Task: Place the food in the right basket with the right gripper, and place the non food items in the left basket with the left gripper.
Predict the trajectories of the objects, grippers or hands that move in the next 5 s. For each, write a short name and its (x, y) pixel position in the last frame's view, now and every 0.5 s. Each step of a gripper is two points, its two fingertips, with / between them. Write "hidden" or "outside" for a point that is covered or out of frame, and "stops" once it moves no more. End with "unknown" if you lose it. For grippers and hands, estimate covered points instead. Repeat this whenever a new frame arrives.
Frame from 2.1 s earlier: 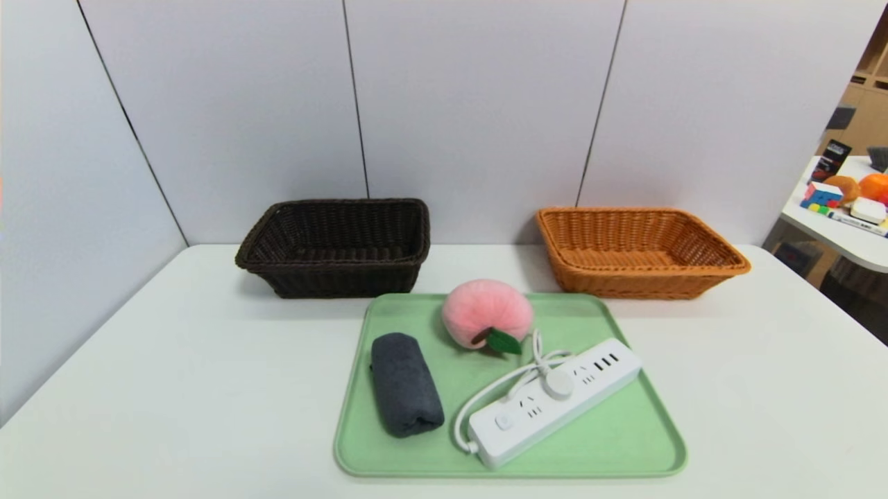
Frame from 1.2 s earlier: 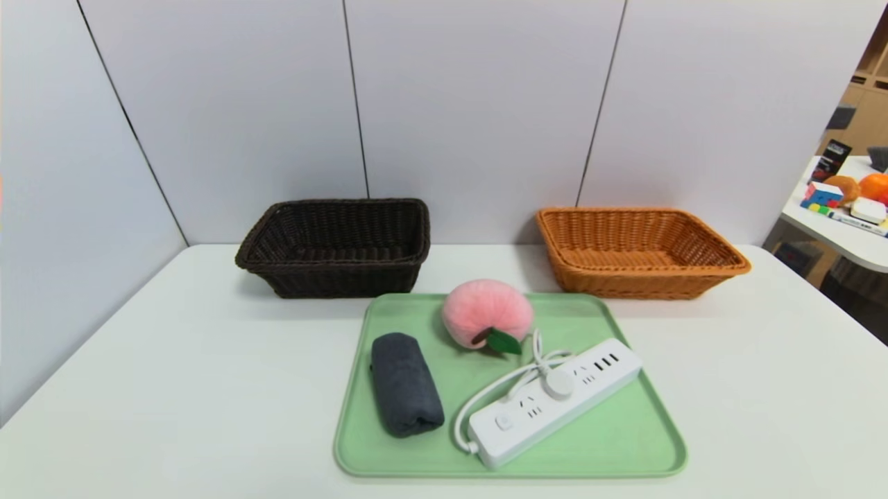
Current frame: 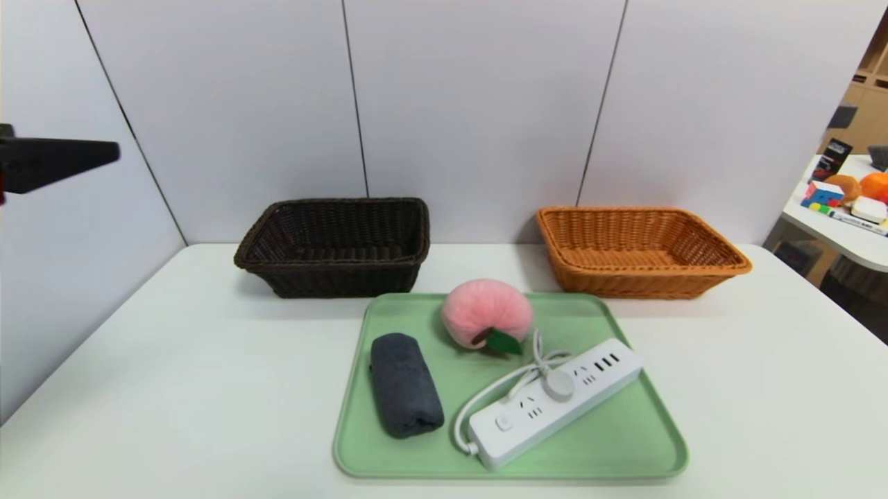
robot's left gripper: (11, 134)/(117, 148) (148, 186)/(240, 199) (174, 213)/(261, 222) (208, 242)/(290, 253) (225, 257)/(304, 269) (236, 272)/(312, 286) stops
robot's right gripper: (834, 6)/outside (556, 159)/(635, 165) (498, 240)/(580, 256) (478, 261)/(557, 291) (486, 281)/(549, 333) (468, 250)/(507, 318) (469, 264)/(502, 332) (468, 271)/(495, 338) (469, 278)/(494, 344) (471, 285)/(494, 348) (470, 291)/(494, 354)

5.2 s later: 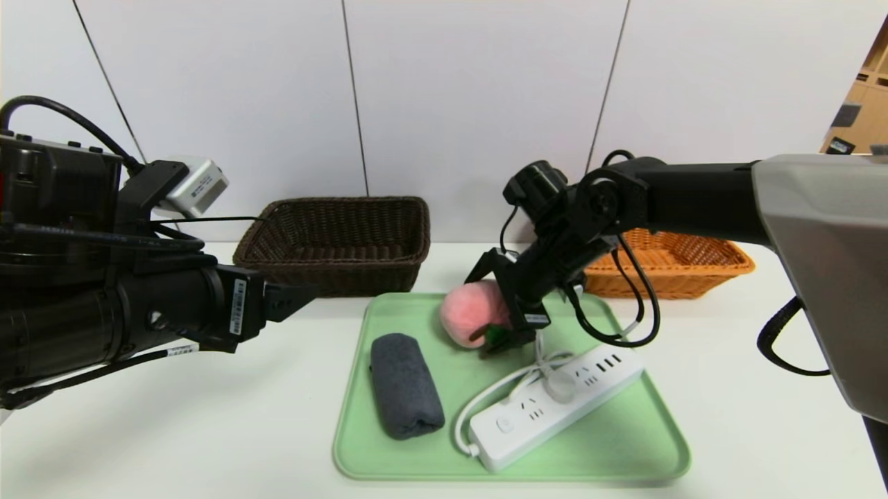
pink plush peach: (483, 316) (482, 316) (481, 317) (476, 320) (471, 324) (475, 316) (514, 259) (555, 205) (620, 177) (628, 194) (630, 215)
robot's right gripper: (470, 292)/(493, 354) (470, 289)/(493, 351) (471, 289)/(493, 351) (474, 301)/(488, 339) (472, 310)/(483, 335) (461, 316)/(478, 343) (480, 273)/(504, 301) (552, 205)/(578, 225) (631, 170)/(657, 181) (625, 201)/(648, 212) (628, 221)/(650, 231)

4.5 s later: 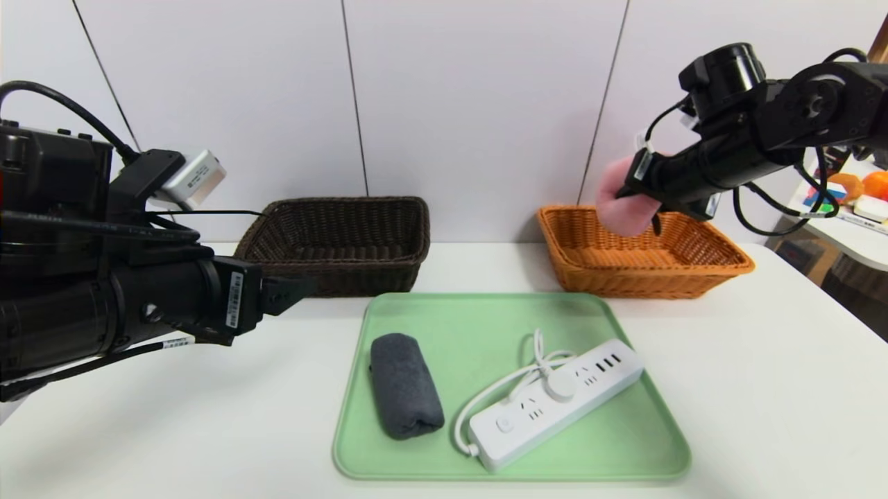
pink plush peach: (627, 197) (630, 216) (631, 226) (632, 235) (633, 244) (643, 245) stops
robot's left gripper: (234, 263)/(311, 279) (236, 259)/(313, 275) (237, 260)/(314, 276) (237, 259)/(314, 276) (236, 259)/(313, 275) (234, 255)/(312, 271) (253, 257)/(341, 270) (315, 299)/(402, 304) (346, 344)/(430, 336) (361, 360)/(442, 349) (363, 370)/(441, 357)
robot's right gripper: (625, 204)/(648, 214) (628, 222)/(650, 232) (619, 224)/(656, 242) (613, 221)/(662, 245) (615, 217)/(668, 243) (632, 181)/(700, 211) (649, 164)/(729, 201) (659, 213)/(751, 260) (654, 212)/(743, 263) stops

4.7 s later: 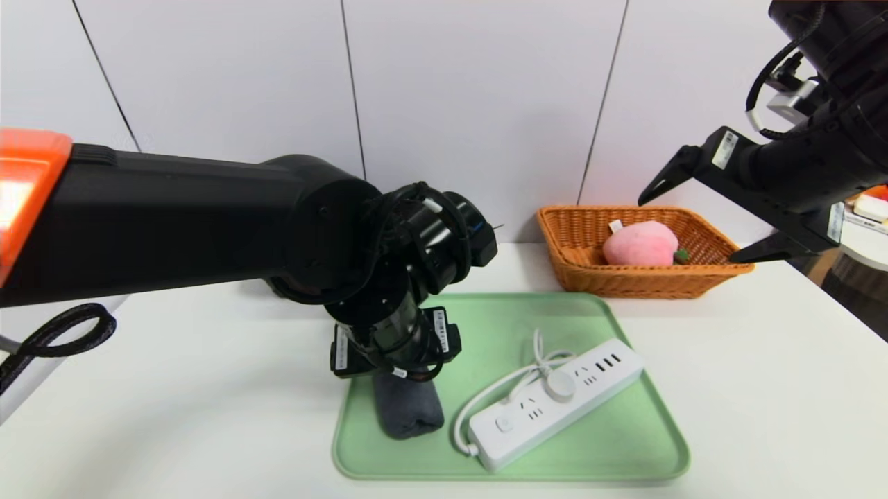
rolled dark gray towel: (405, 385) (405, 385) (405, 385) (405, 386) (404, 382) (403, 370) (379, 280) (301, 214) (293, 226) (293, 232) (294, 237)
robot's left gripper: (364, 366)/(443, 354) (364, 373)/(440, 361) (368, 385)/(443, 369) (367, 391)/(433, 379) (396, 386)/(405, 384) (397, 372)/(405, 371) (373, 267)/(381, 267) (296, 197)/(304, 196) (290, 211)/(296, 211) (290, 217)/(296, 217) (293, 219)/(299, 220)
robot's right gripper: (651, 210)/(740, 261) (648, 208)/(737, 259) (654, 203)/(744, 256) (655, 202)/(744, 256) (656, 200)/(746, 255) (654, 199)/(742, 254) (657, 197)/(745, 255) (670, 189)/(758, 251) (691, 198)/(784, 263) (721, 223)/(821, 291) (727, 242)/(829, 311)

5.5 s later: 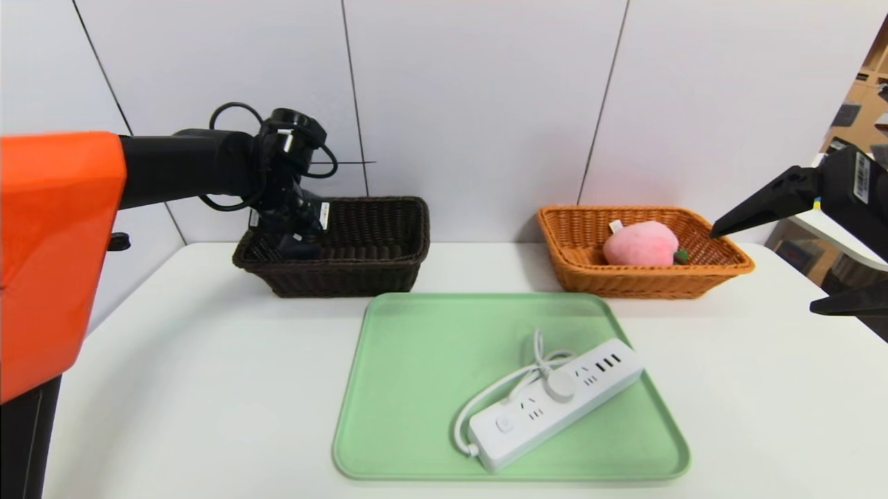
robot's left gripper: (300, 227)/(306, 228) (301, 234)/(307, 235) (290, 235)/(314, 236) (279, 233)/(324, 235) (291, 209)/(346, 211) (350, 192)/(415, 207) (402, 221)/(466, 256) (429, 264)/(489, 304) (452, 294)/(507, 340) (470, 304)/(524, 356) (490, 311)/(547, 367)
robot's right gripper: (729, 244)/(831, 313) (737, 249)/(841, 319) (736, 252)/(840, 322) (739, 251)/(842, 322) (741, 254)/(844, 326) (763, 249)/(865, 326) (804, 243)/outside (829, 370)/outside (820, 381)/outside (804, 349)/outside (801, 348)/outside

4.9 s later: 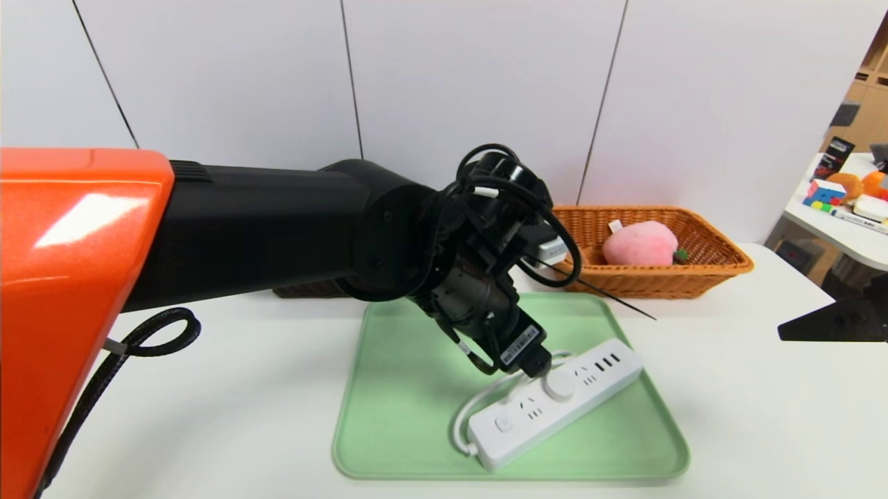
white power strip: (549, 399) (549, 399) (549, 399) (549, 399) (548, 398) (548, 398) (547, 396) (547, 395) (549, 399) (533, 389) (523, 376)
robot's left gripper: (489, 308)/(545, 364) (498, 324)/(561, 376) (498, 340)/(563, 388) (492, 344)/(558, 384) (471, 338)/(531, 380) (478, 334)/(536, 380) (475, 324)/(531, 372) (480, 329)/(541, 371) (484, 336)/(548, 377) (506, 351)/(523, 363) (510, 349)/(513, 351)
robot's right gripper: (801, 348)/outside (802, 346)/outside (805, 346)/outside (803, 355)/outside (802, 358)/outside (803, 361)/outside (803, 369)/outside (811, 380)/outside (820, 381)/outside (820, 385)/outside (817, 369)/outside

